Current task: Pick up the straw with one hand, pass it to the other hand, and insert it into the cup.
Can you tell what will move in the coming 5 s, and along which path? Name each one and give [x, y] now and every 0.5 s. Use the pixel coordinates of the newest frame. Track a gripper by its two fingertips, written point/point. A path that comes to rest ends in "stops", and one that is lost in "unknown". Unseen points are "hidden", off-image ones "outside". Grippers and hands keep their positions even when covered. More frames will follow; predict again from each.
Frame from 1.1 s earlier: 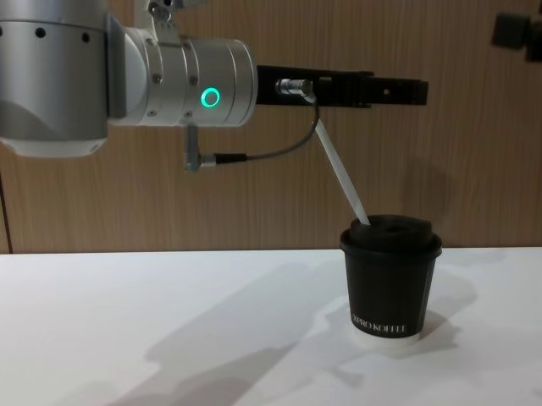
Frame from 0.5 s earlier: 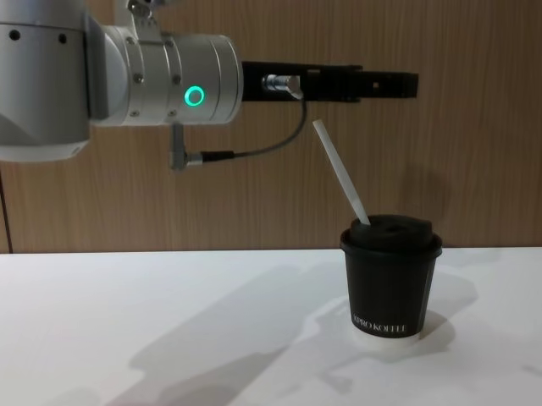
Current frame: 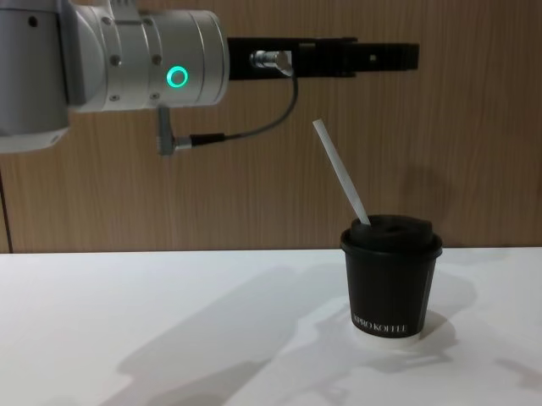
left black gripper: [418, 57]/[402, 58] [413, 27]/[398, 30] [419, 26]/[404, 29] [426, 25]/[410, 29] stops

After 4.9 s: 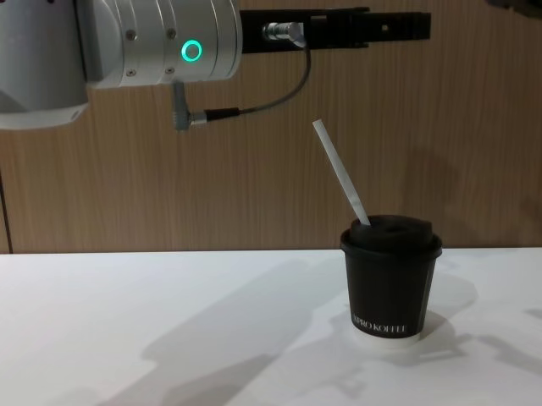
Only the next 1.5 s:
right black gripper: [489, 1]/[519, 4] [492, 7]/[521, 14] stops

